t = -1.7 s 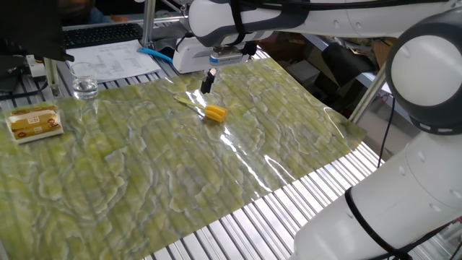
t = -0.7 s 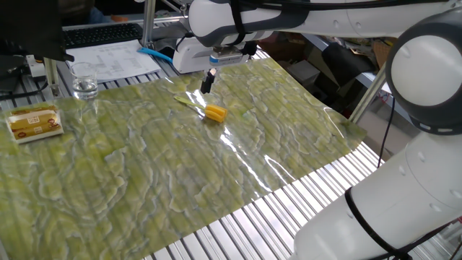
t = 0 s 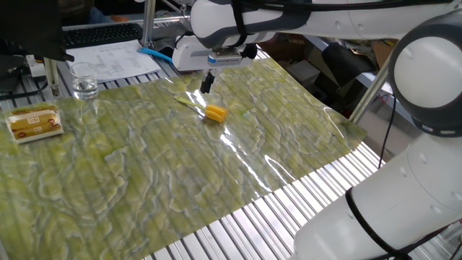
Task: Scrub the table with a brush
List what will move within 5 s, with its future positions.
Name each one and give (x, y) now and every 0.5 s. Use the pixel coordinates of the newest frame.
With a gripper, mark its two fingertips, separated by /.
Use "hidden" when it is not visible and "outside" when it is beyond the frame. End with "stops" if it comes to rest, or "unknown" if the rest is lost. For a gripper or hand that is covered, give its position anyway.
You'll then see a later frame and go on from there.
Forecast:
gripper: (205, 92)/(205, 92) (204, 91)/(204, 91) (202, 87)/(202, 87) (198, 75)/(198, 75) (197, 73)/(197, 73) (196, 69)/(196, 69) (196, 69)/(196, 69) (196, 69)/(196, 69) (197, 70)/(197, 70) (200, 71)/(200, 71) (202, 75)/(202, 75)

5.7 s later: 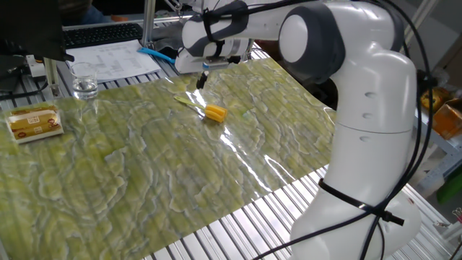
gripper: (200, 87)/(200, 87) (200, 92)/(200, 92) (199, 96)/(199, 96) (199, 97)/(199, 97) (199, 97)/(199, 97) (199, 97)/(199, 97) (199, 98)/(199, 98) (197, 101)/(197, 101) stops

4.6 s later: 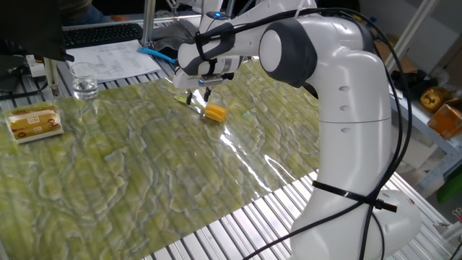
gripper: (197, 102)/(197, 102) (197, 102)/(197, 102) (205, 102)/(185, 106) (203, 105)/(183, 108) (203, 105)/(183, 109) (203, 105)/(183, 109) (203, 105)/(183, 109) (203, 105)/(183, 109) (194, 107)/(193, 108) stops

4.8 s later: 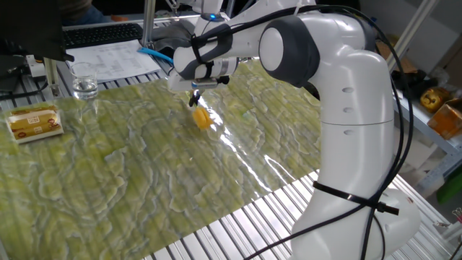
yellow sponge brush with green handle: (199, 112) (198, 114) (198, 116) (191, 119) (185, 123) (179, 124) (173, 122) (172, 120) (173, 118) (175, 117) (177, 115)
gripper: (194, 105)/(193, 106) (193, 106)/(191, 106) (193, 108)/(191, 109) (190, 116)/(189, 116) (186, 118)/(184, 118) (176, 117)/(175, 117) (172, 113)/(171, 113) (172, 114)/(170, 113) (172, 110)/(170, 110) stops

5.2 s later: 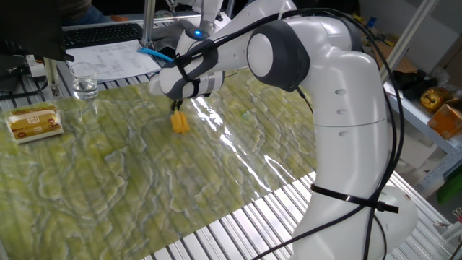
yellow sponge brush with green handle: (178, 115) (196, 109) (211, 103) (211, 106) (202, 110) (190, 116) (178, 120) (178, 121) (173, 123) (170, 125) (174, 125)
gripper: (177, 108)/(176, 108) (190, 103)/(188, 103) (202, 97)/(201, 98) (205, 97)/(204, 97) (198, 101)/(197, 102) (186, 108)/(184, 108) (177, 113)/(175, 113) (176, 113)/(175, 113) (169, 117)/(168, 116) stops

